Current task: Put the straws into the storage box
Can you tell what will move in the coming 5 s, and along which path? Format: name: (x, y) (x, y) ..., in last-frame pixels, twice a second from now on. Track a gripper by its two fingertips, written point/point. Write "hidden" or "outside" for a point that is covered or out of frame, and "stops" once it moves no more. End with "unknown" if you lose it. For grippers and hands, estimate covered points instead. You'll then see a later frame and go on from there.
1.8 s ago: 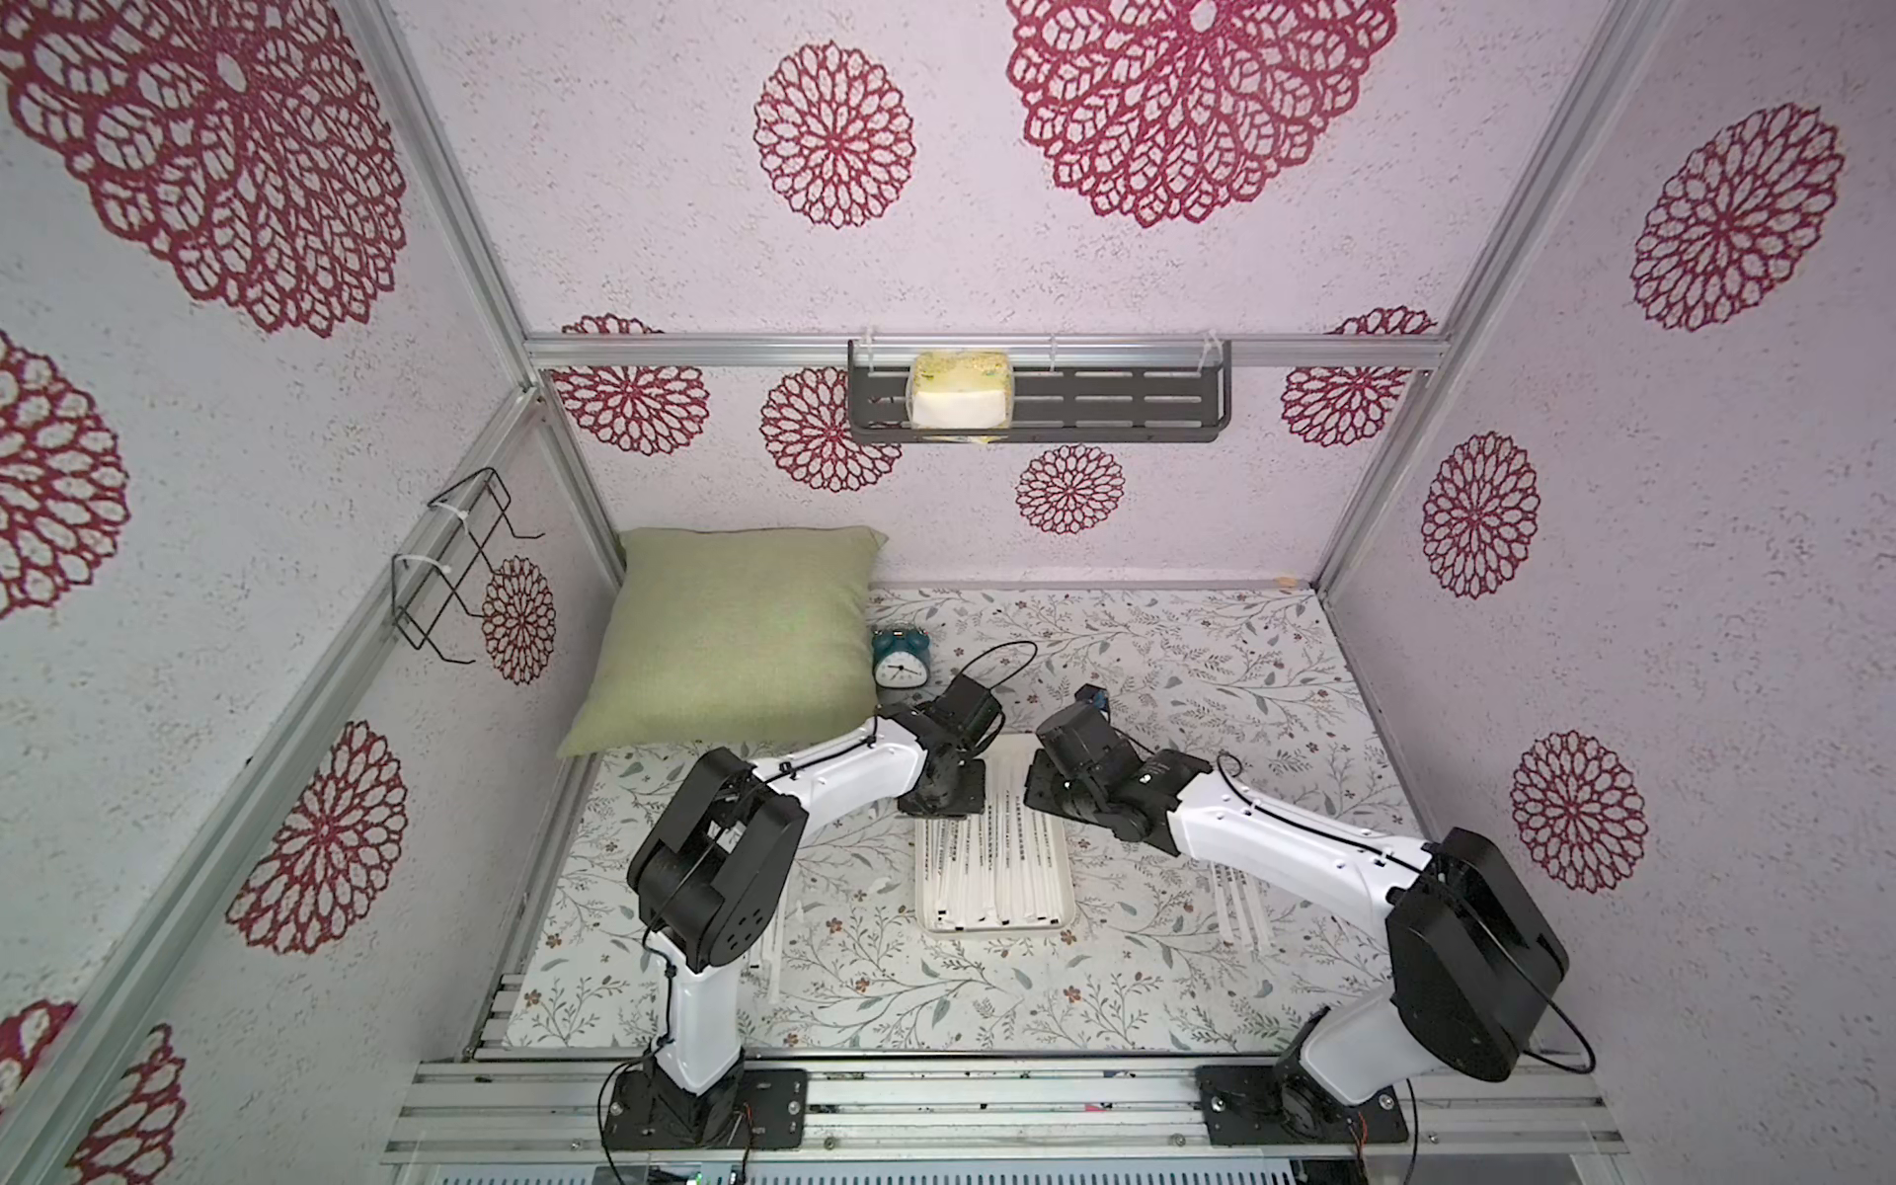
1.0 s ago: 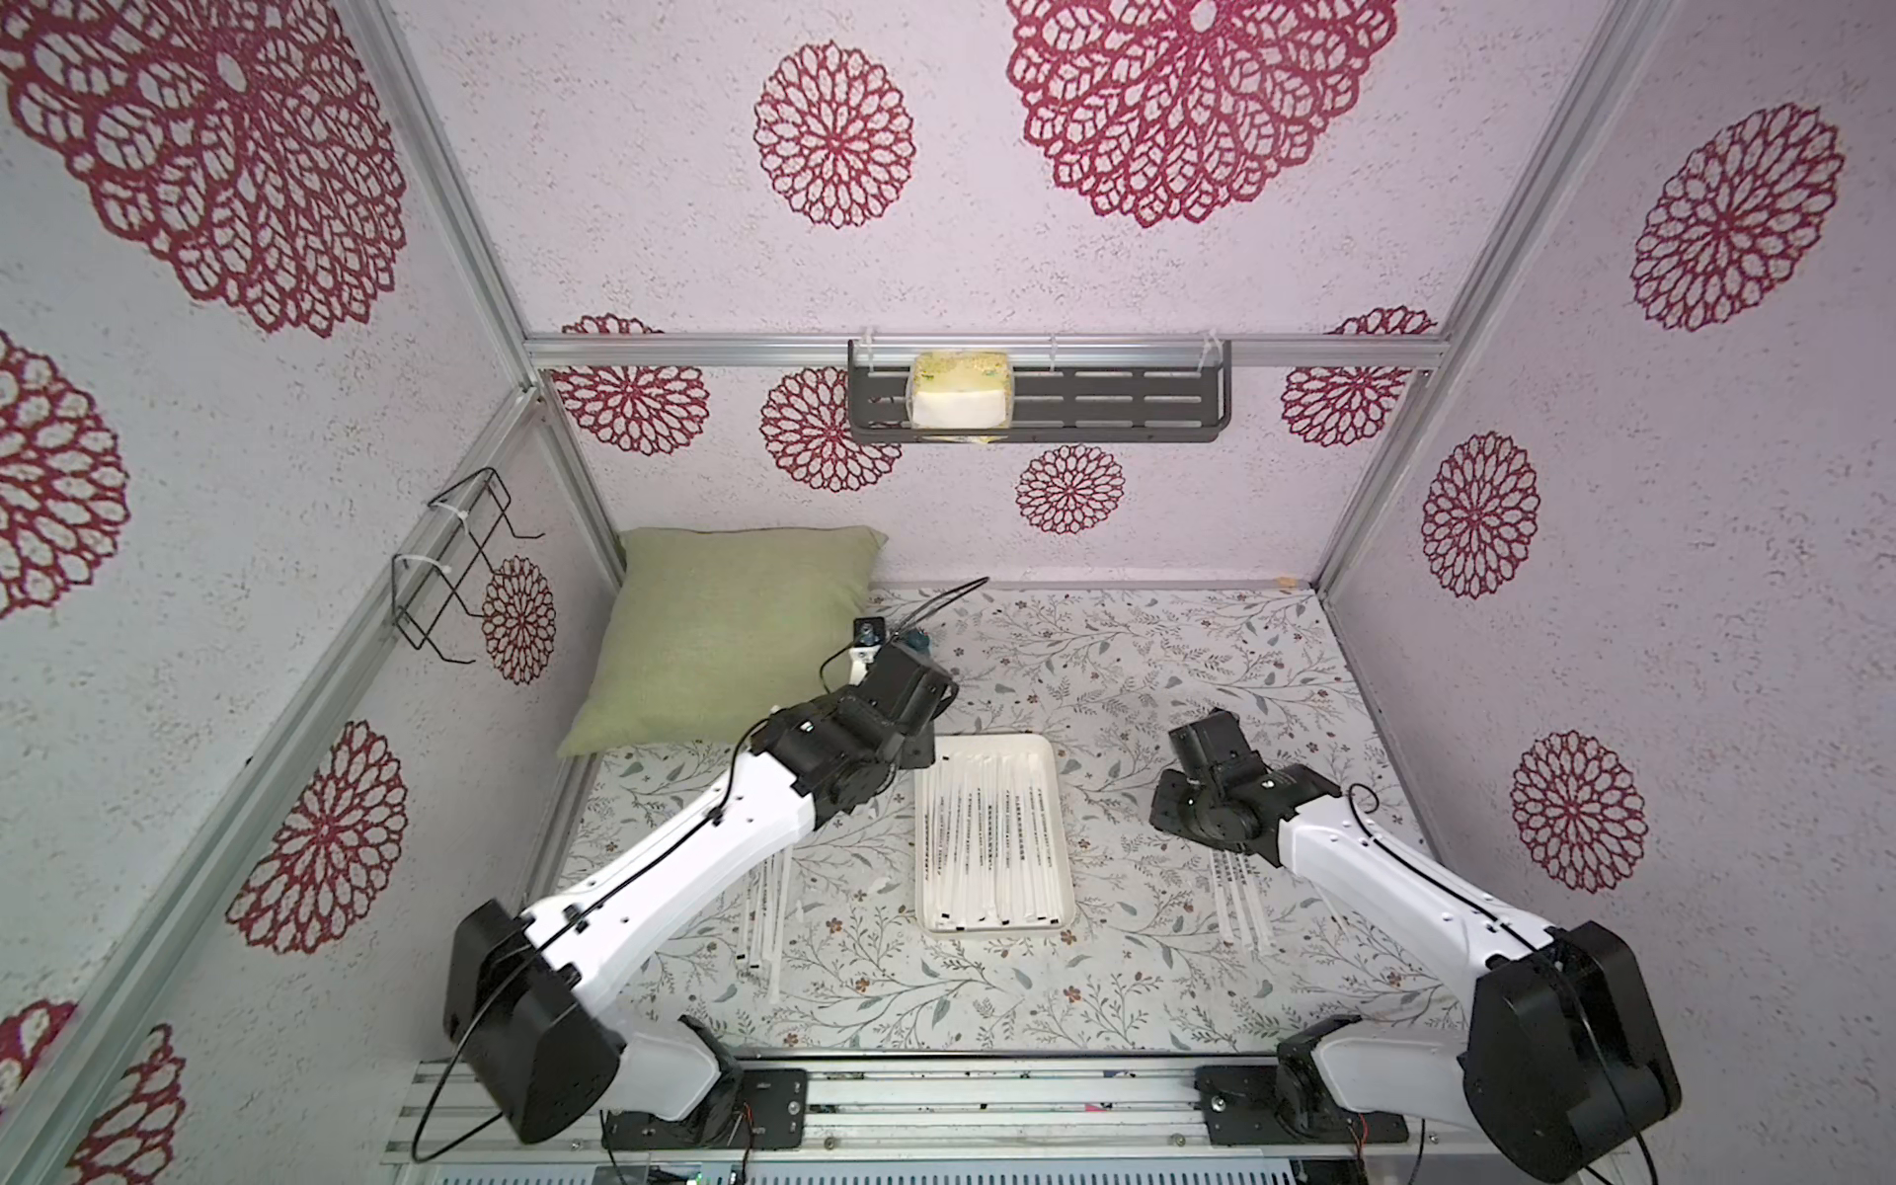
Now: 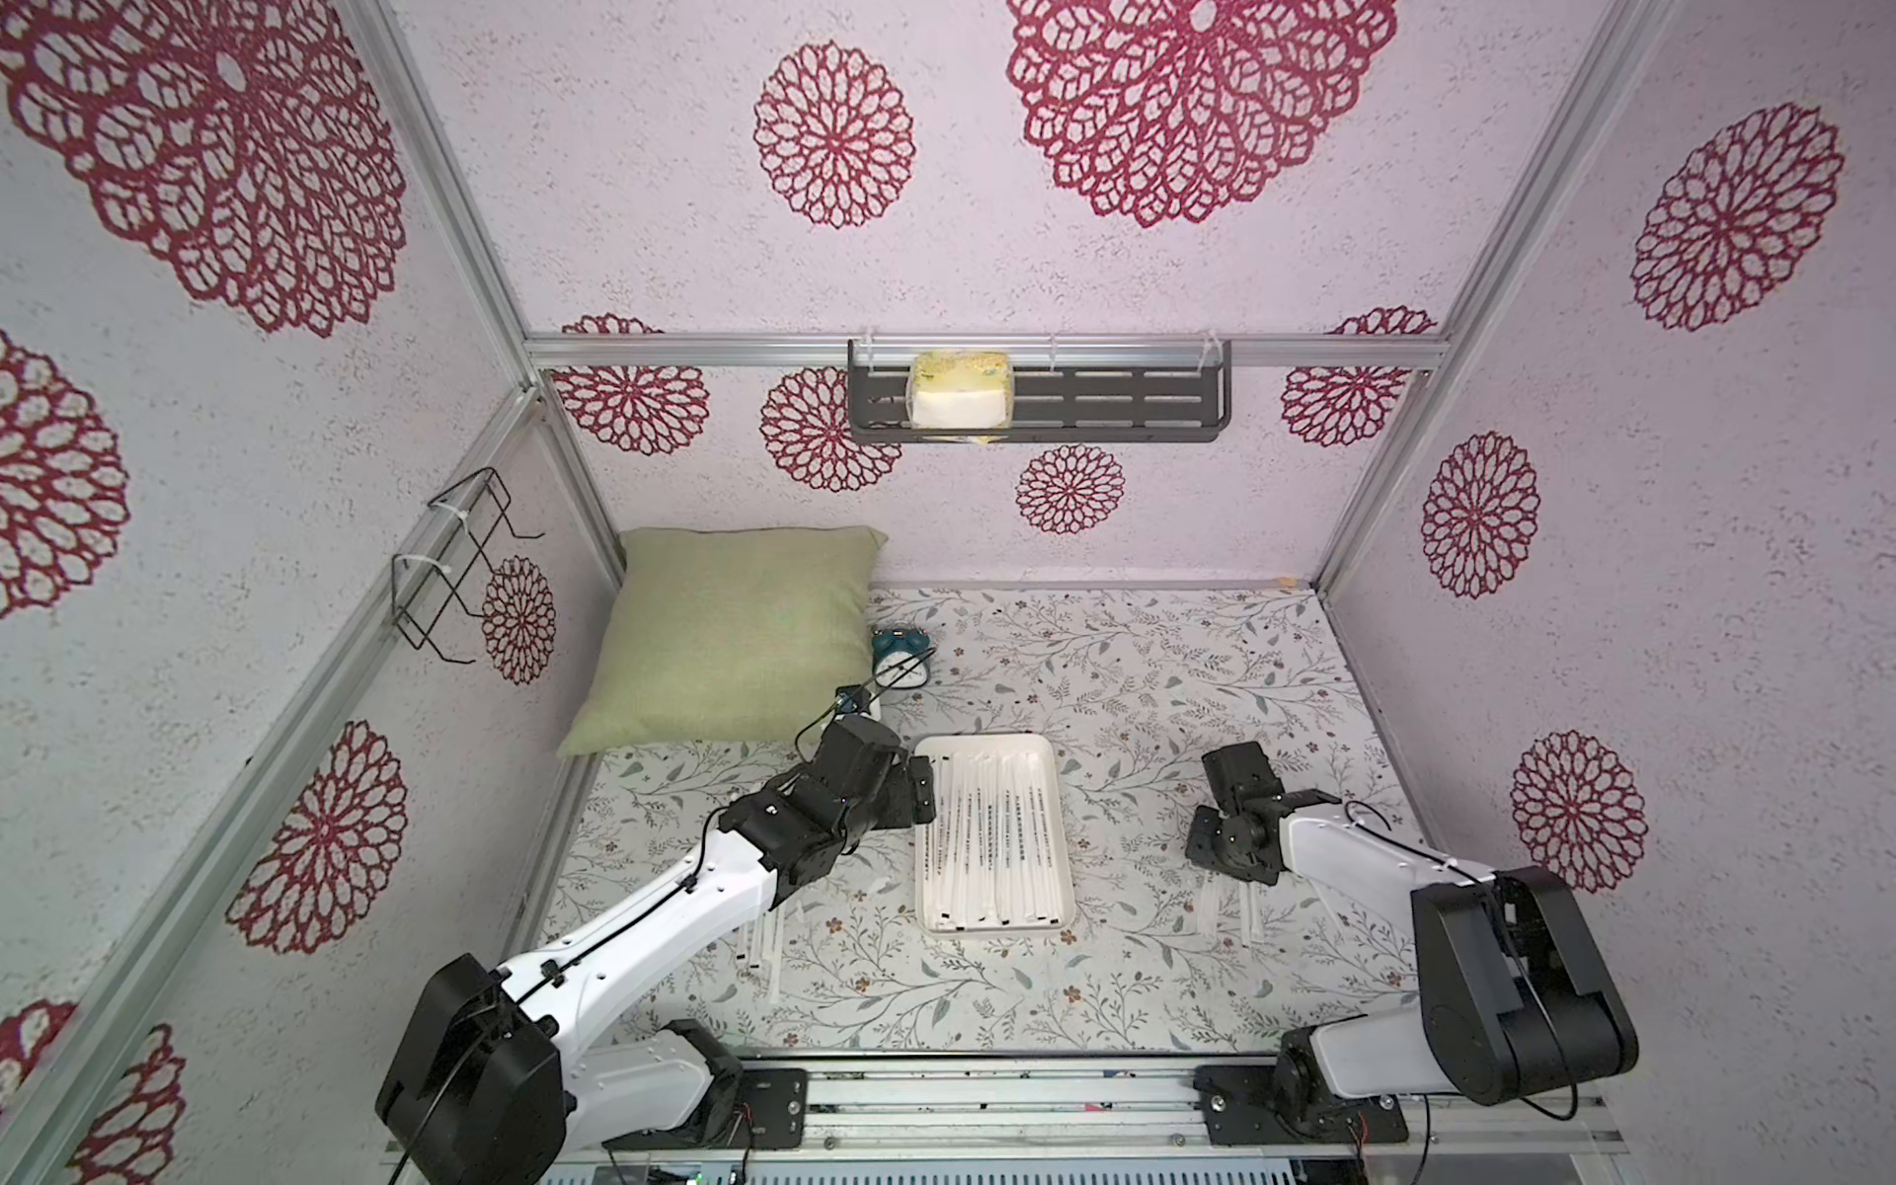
white wrapped straw: (1212, 859) (1173, 853) (1155, 850) (1147, 844) (985, 797) (969, 832) stops
white wrapped straw: (1235, 859) (1215, 859) (1182, 859) (1182, 859) (1182, 859) (1182, 859) (1182, 859) (1182, 859) (1174, 855) (1121, 824) (986, 797)
robot's left gripper: (862, 779)/(930, 774) (860, 786)/(926, 779) (864, 789)/(929, 781) (858, 801)/(922, 793) (849, 822)/(907, 810) (852, 825)/(909, 812) (851, 825)/(908, 813) (944, 813)/(1002, 817) (972, 830)/(1030, 838) (936, 825)/(993, 825) (873, 808)/(930, 799)
robot's right gripper: (1209, 852)/(1222, 856) (1169, 848)/(1189, 852) (1156, 837)/(1174, 841) (1143, 835)/(1147, 836) (976, 797)/(978, 797) (965, 823)/(971, 824) (978, 808)/(997, 811) (1155, 857)/(1176, 861) (1166, 856)/(1177, 858) (1128, 836)/(1130, 836) (993, 802)/(994, 803)

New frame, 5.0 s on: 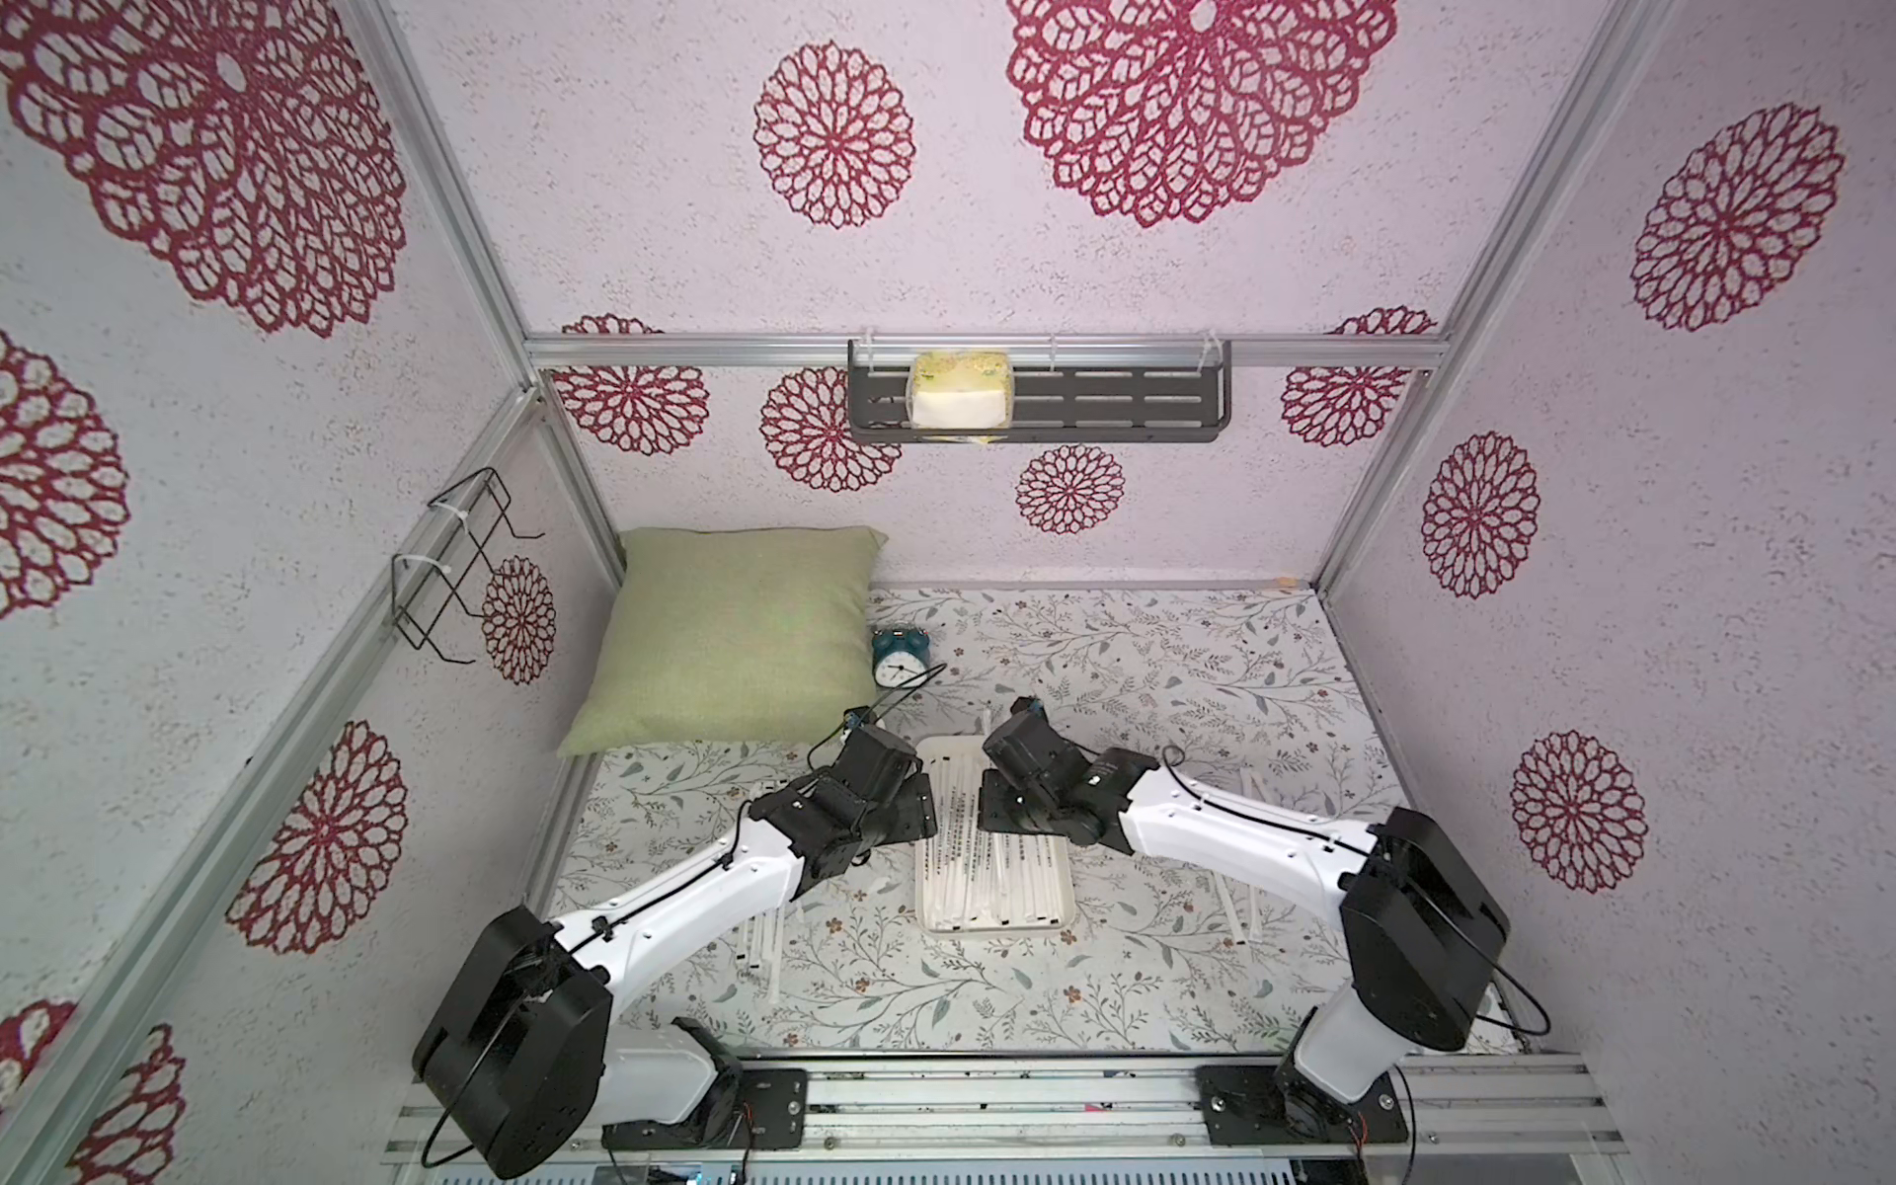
white wrapped straw: (986, 797) (964, 824) stops
white wrapped straw: (779, 907) (779, 907) (779, 907) (779, 907) (779, 907) (776, 906) (766, 904) (766, 902) (800, 889) (867, 865) (930, 848)
robot's left gripper: (873, 808)/(930, 799) (873, 818)/(930, 810) (873, 817)/(923, 809) (771, 880)/(805, 863) (771, 901)/(797, 890) (781, 891)/(801, 883) (792, 878)/(812, 871) (766, 875)/(791, 863) (781, 879)/(795, 873) (899, 794)/(906, 792) (995, 798)/(1002, 797)
robot's right gripper: (993, 803)/(994, 803) (978, 827)/(979, 827) (971, 829)/(983, 831) (982, 805)/(999, 807) (988, 822)/(1005, 823) (991, 826)/(1007, 827) (991, 825)/(1006, 827) (990, 825)/(1006, 826) (990, 825)/(1006, 826) (1030, 809)/(1046, 811) (1109, 791)/(1124, 796)

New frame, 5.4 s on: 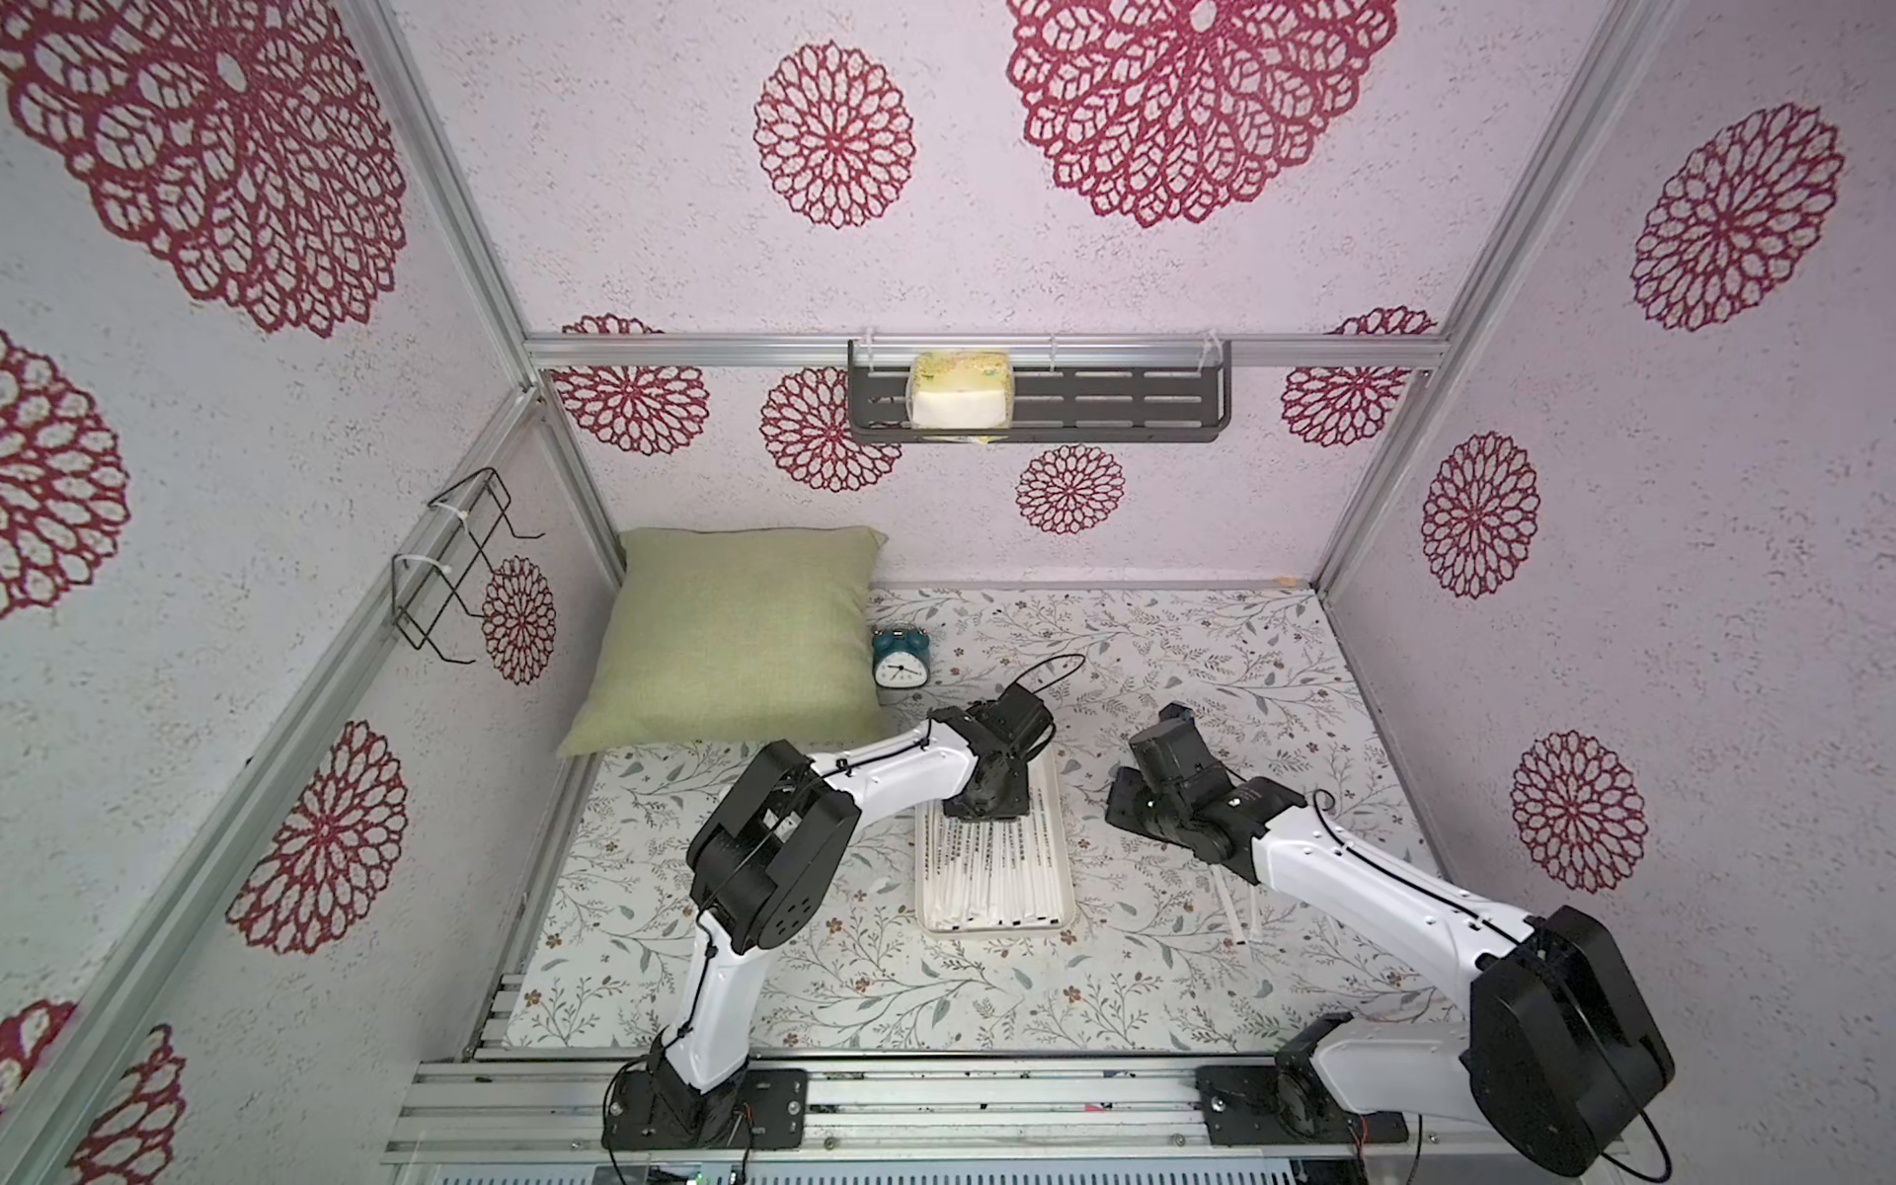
white wrapped straw: (1218, 862) (1218, 862) (1197, 847) (1022, 809) (1007, 832) stops
white wrapped straw: (1250, 856) (1250, 856) (1250, 856) (1250, 856) (1250, 856) (1250, 856) (1250, 856) (1250, 856) (1154, 816) (1069, 796) (1037, 822)
robot's left gripper: (987, 809)/(1005, 808) (989, 774)/(1018, 772) (906, 774)/(944, 770) (876, 789)/(911, 779) (889, 792)/(923, 781) (889, 791)/(924, 782) (983, 782)/(1027, 788) (1012, 807)/(1054, 816) (984, 805)/(1027, 811) (920, 780)/(961, 776) (922, 783)/(963, 779)
robot's right gripper: (1114, 797)/(1129, 802) (1201, 836)/(1227, 844) (1192, 835)/(1195, 836) (1025, 792)/(1026, 792) (1017, 818)/(1018, 818) (1013, 813)/(1029, 814) (1216, 820)/(1248, 835) (1240, 841)/(1266, 852) (1192, 822)/(1194, 822) (1042, 789)/(1043, 789) (1042, 810)/(1045, 810)

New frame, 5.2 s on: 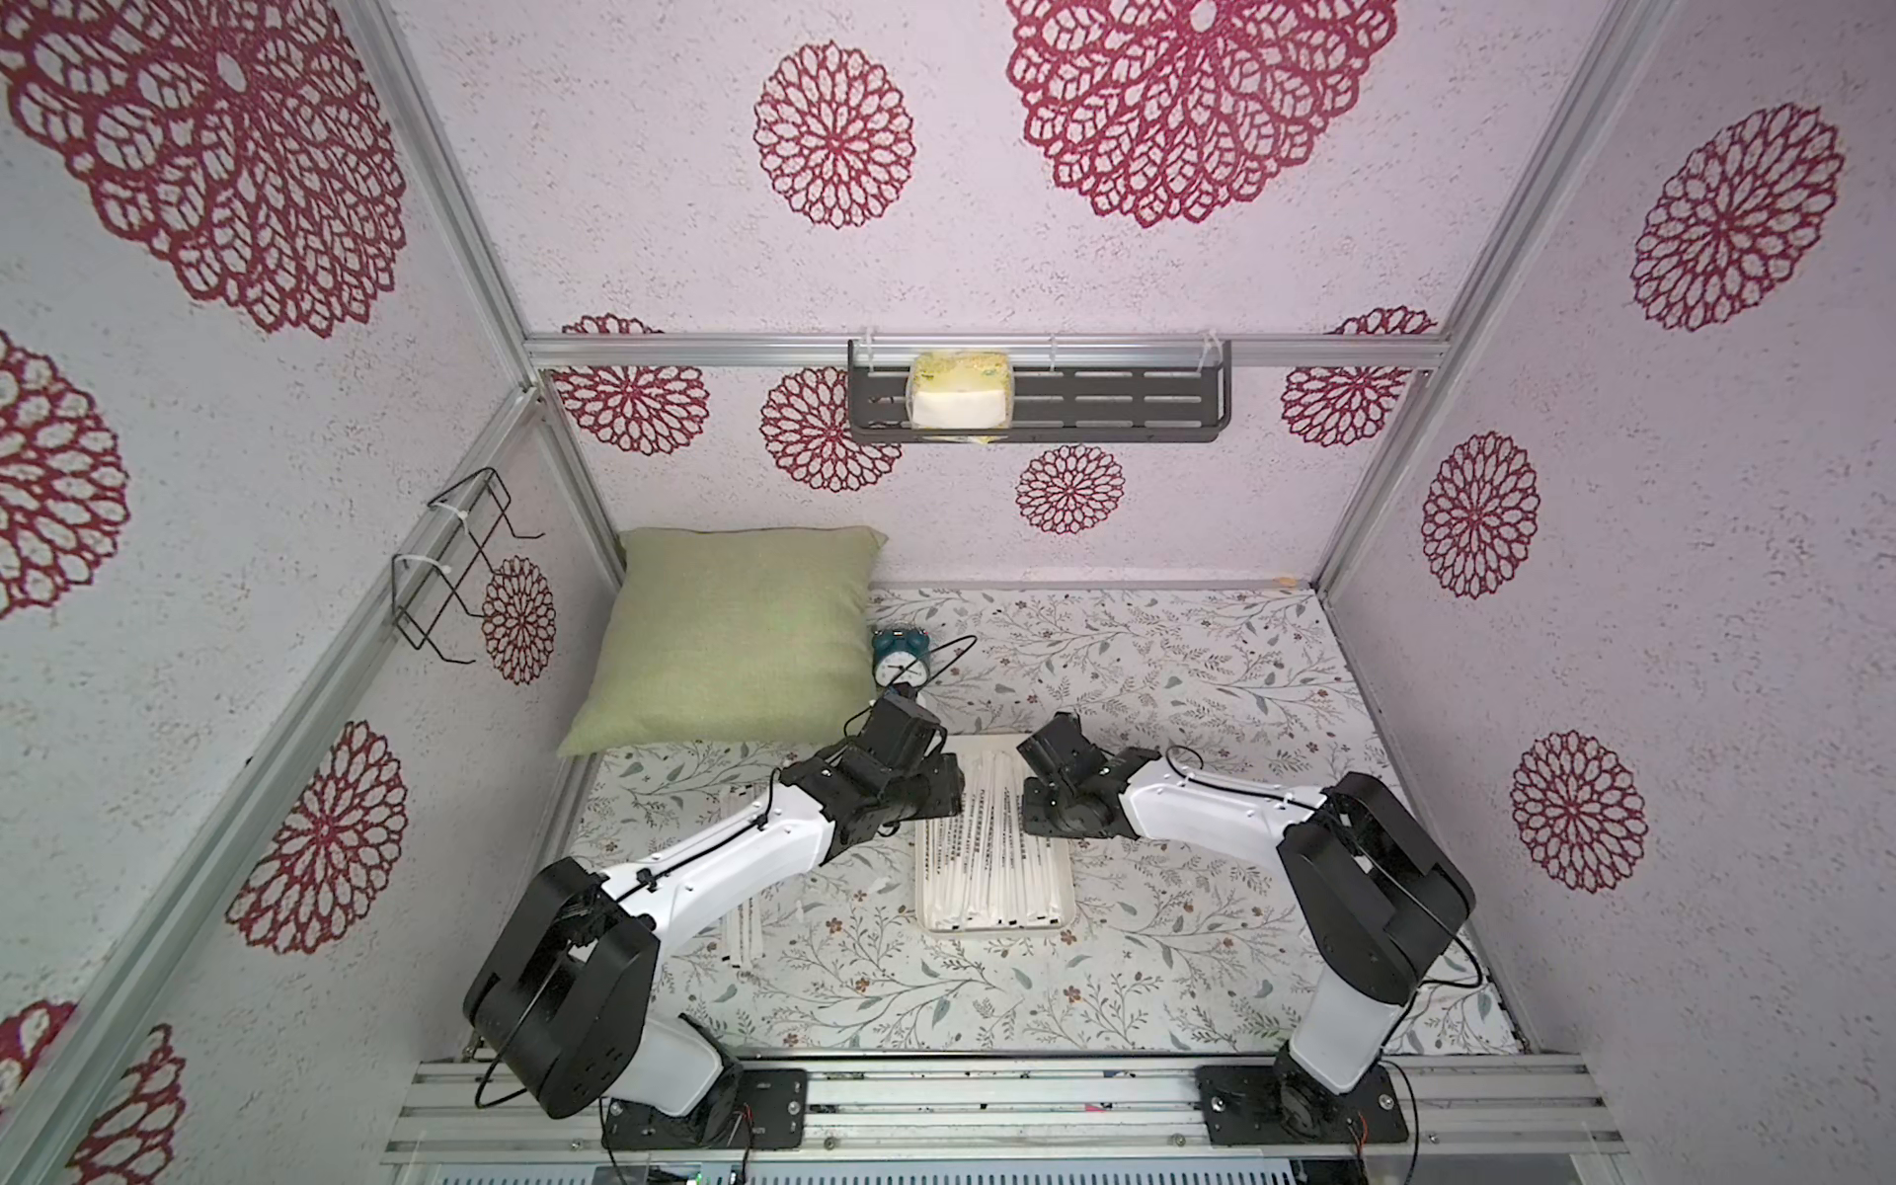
white wrapped straw: hidden (1339, 871) (1339, 871) (1318, 868) (1292, 865) (1249, 856) (1138, 827) (1019, 824) (995, 832) stops
robot's left gripper: (921, 785)/(962, 781) (910, 772)/(952, 770) (895, 755)/(937, 753) (907, 761)/(946, 756) (927, 769)/(966, 762) (908, 767)/(948, 762) (877, 789)/(918, 782) (819, 782)/(861, 769) (768, 818)/(809, 797) (729, 867)/(763, 843) (701, 885)/(750, 839)
robot's right gripper: (1039, 814)/(1048, 815) (1095, 772)/(1121, 776) (1270, 805)/(1320, 831) (1306, 825)/(1361, 856) (1312, 824)/(1324, 831) (1247, 833)/(1249, 834) (1132, 789)/(1133, 789) (1032, 784)/(1033, 784) (1028, 793)/(1047, 795) (1028, 777)/(1048, 779) (1028, 793)/(1048, 793)

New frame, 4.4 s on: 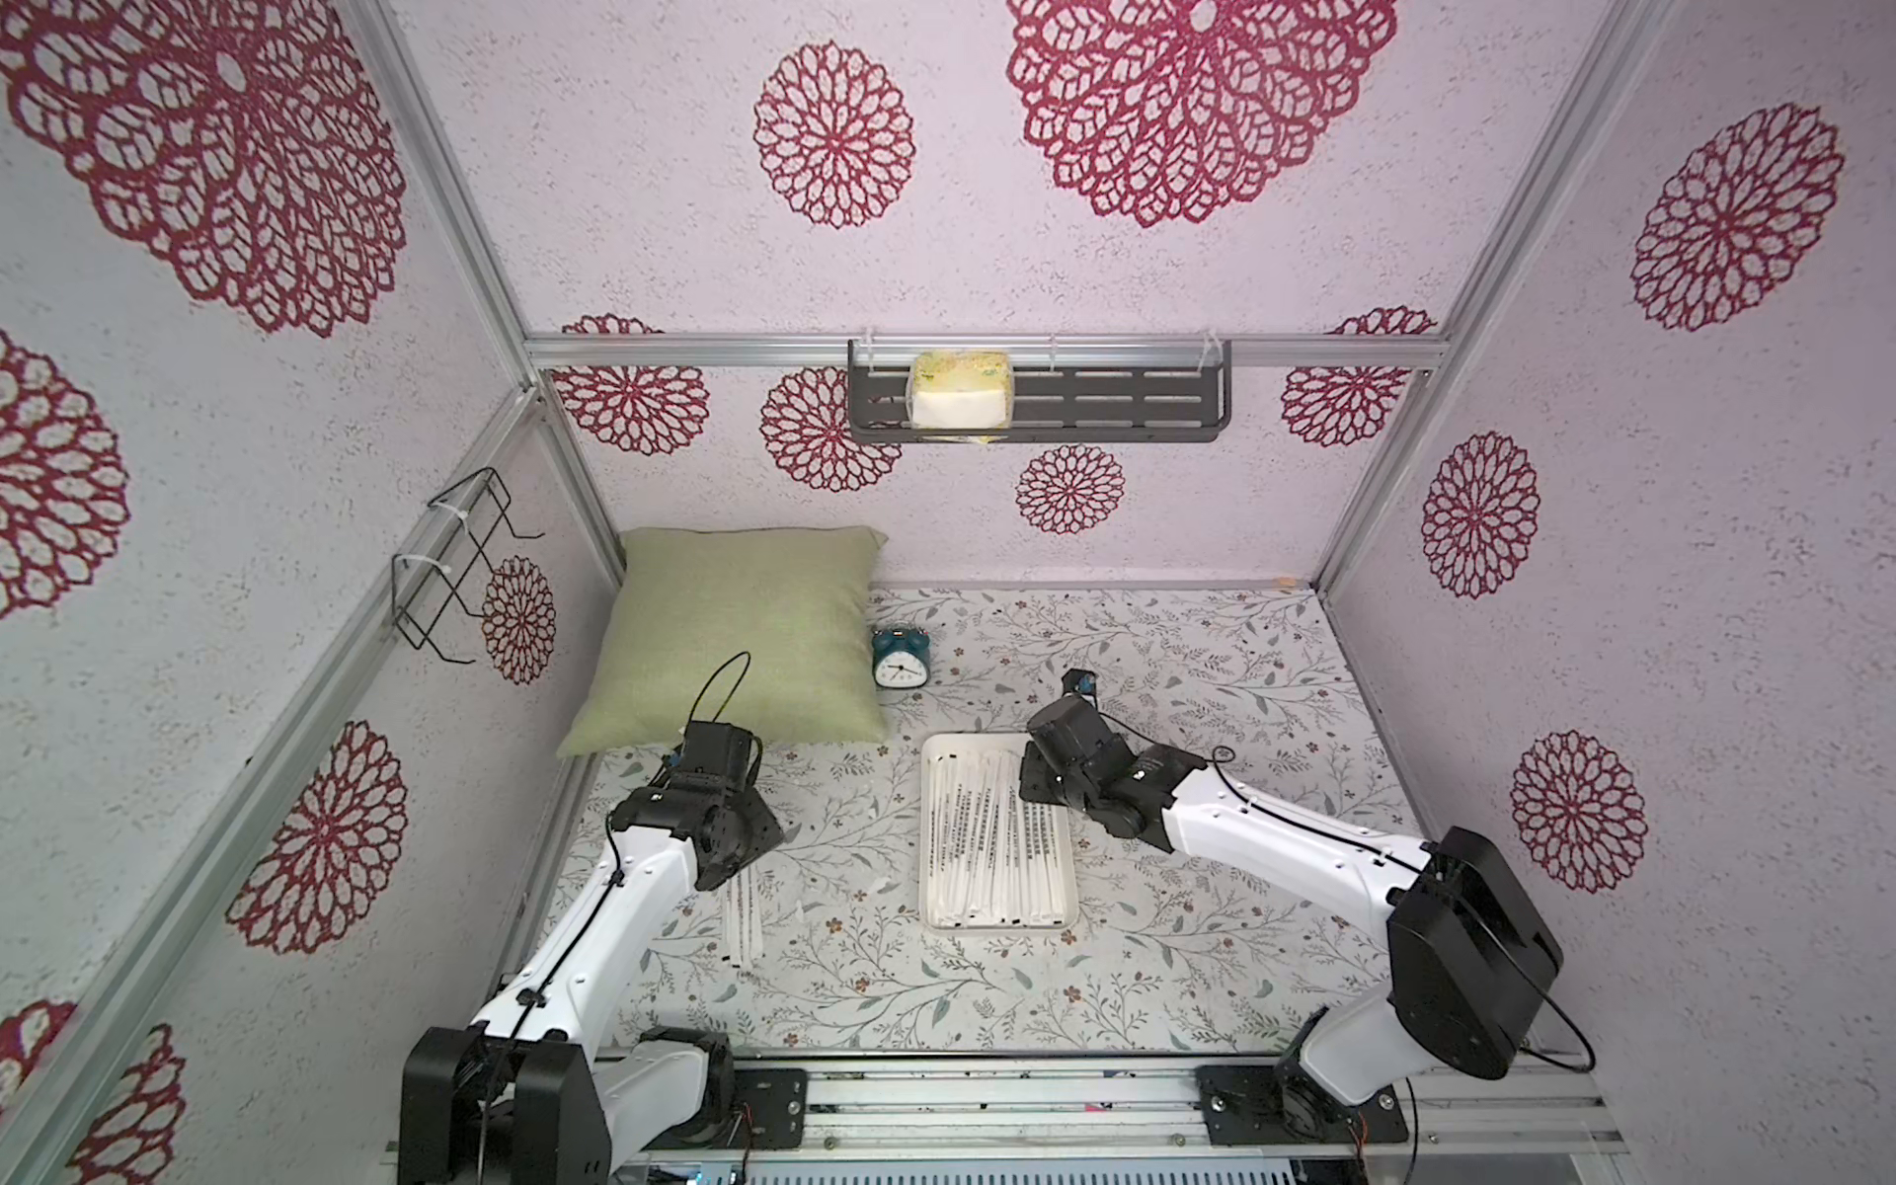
white wrapped straw: (732, 877) (735, 878) (756, 880) (806, 865) (826, 859) (824, 859) (824, 859) (824, 859) (818, 862) (836, 856) (995, 800)
white wrapped straw: (744, 877) (747, 878) (768, 880) (816, 867) (835, 862) stops
white wrapped straw: (755, 877) (758, 877) (780, 874) (828, 859) (847, 853) stops
robot's left gripper: (730, 857)/(766, 832) (697, 884)/(747, 841) (771, 866)/(818, 828) (782, 857)/(815, 832) (787, 868)/(814, 853) (797, 865)/(816, 855) (791, 866)/(811, 857) (815, 854)/(832, 847) (815, 858)/(826, 854) (780, 845)/(784, 844) (1008, 782)/(1011, 781)
robot's right gripper: (1029, 763)/(1049, 765) (1026, 796)/(1046, 797) (1038, 798)/(1058, 799) (1039, 805)/(1057, 806) (1039, 806)/(1055, 807) (1038, 808)/(1053, 808) (1032, 807)/(1046, 807) (1033, 808)/(1047, 808) (1029, 804)/(1043, 805) (1030, 802)/(1043, 802) (1110, 773)/(1123, 776)

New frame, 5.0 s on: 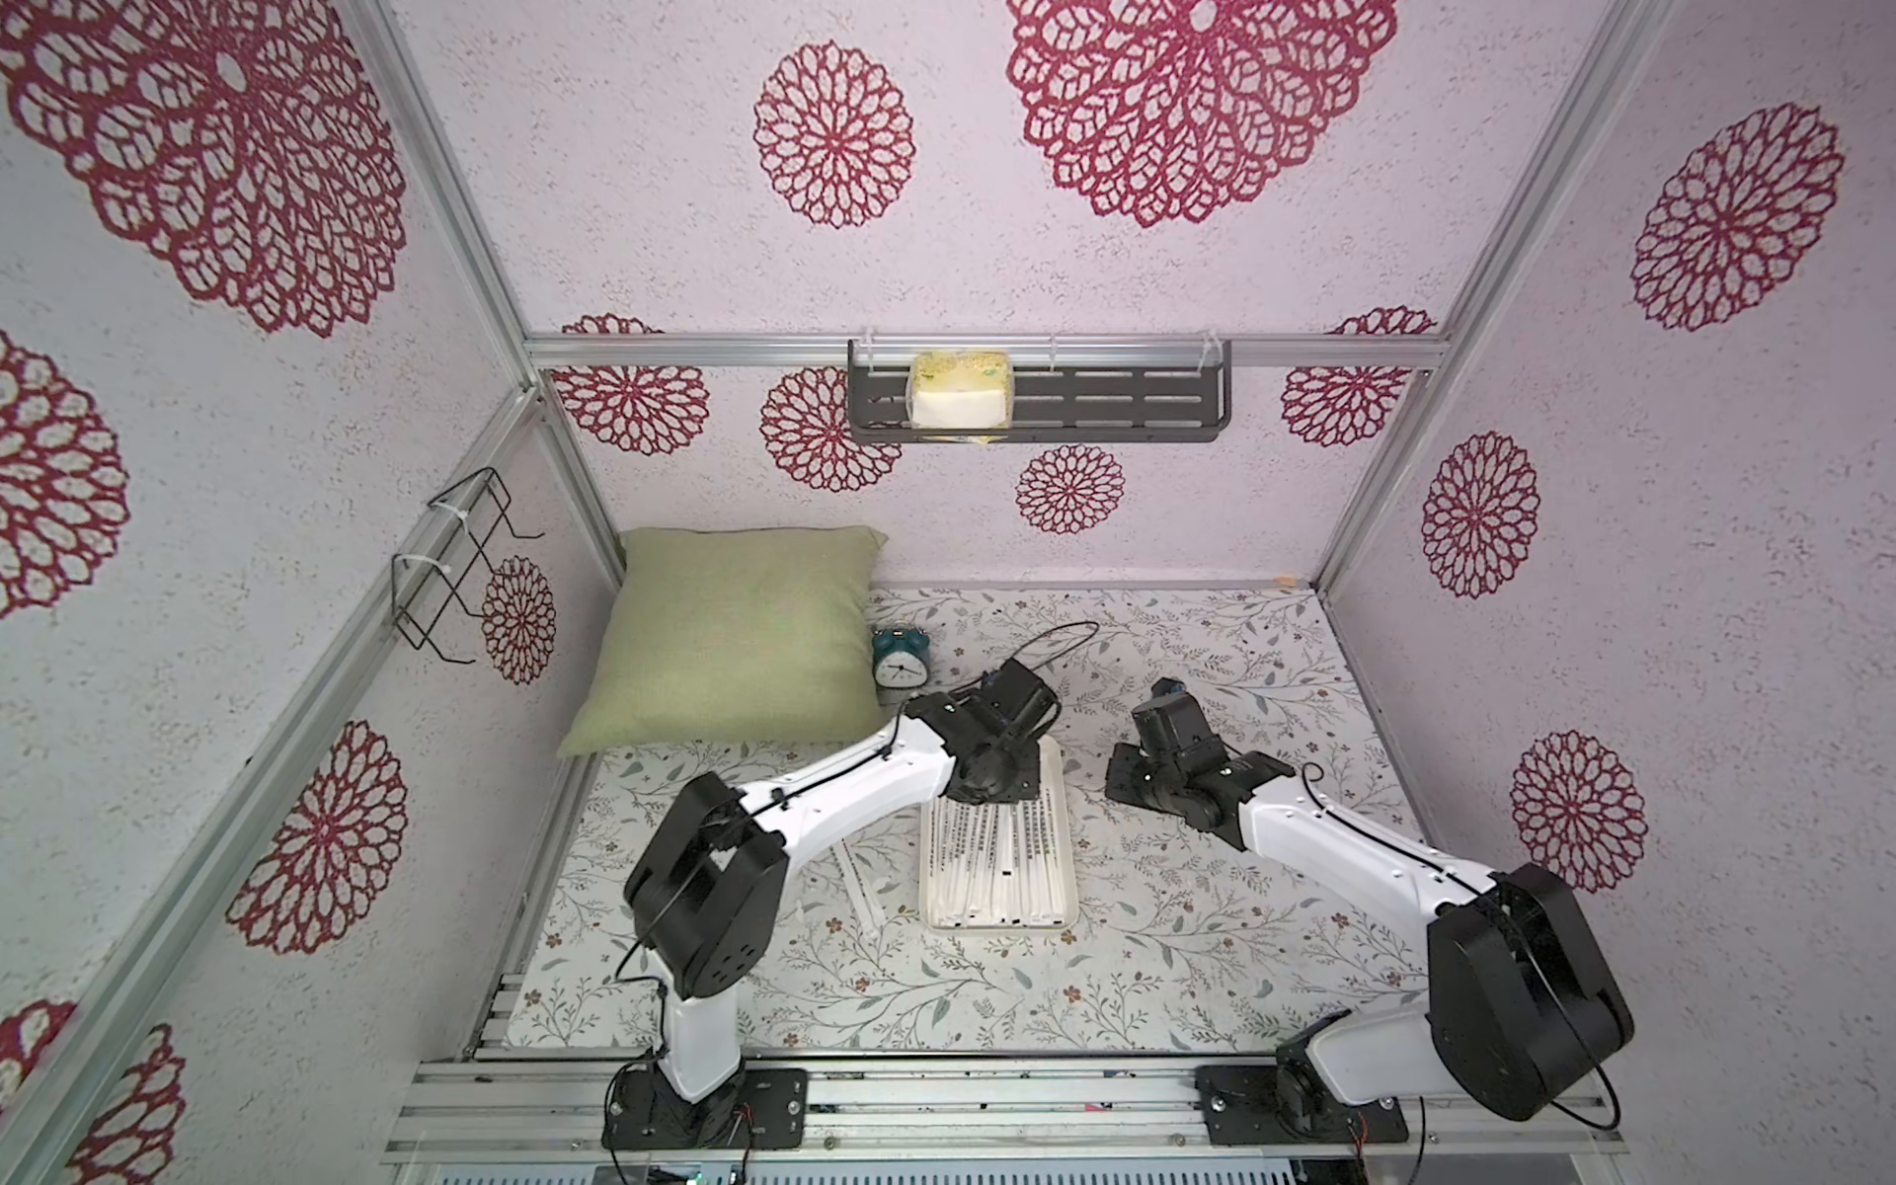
white wrapped straw: (841, 862) (841, 862) (841, 862) (841, 862) (832, 864) (812, 870) (797, 876) (936, 827) (984, 831) stops
robot's left gripper: (1008, 782)/(1011, 782) (1021, 821)/(1027, 821) (980, 798)/(1004, 796) (831, 855)/(855, 847) (817, 880)/(829, 876) (793, 877)/(822, 868) (796, 884)/(799, 883) (938, 769)/(940, 769) (989, 820)/(992, 820) (982, 817)/(1001, 818) (822, 842)/(859, 832)
robot's right gripper: (1110, 773)/(1123, 776) (1106, 785)/(1119, 788) (1103, 785)/(1115, 788) (1060, 820)/(1073, 821) (1058, 819)/(1071, 820) (1048, 815)/(1060, 815) (1047, 812)/(1060, 812) (1069, 796)/(1081, 798) stops

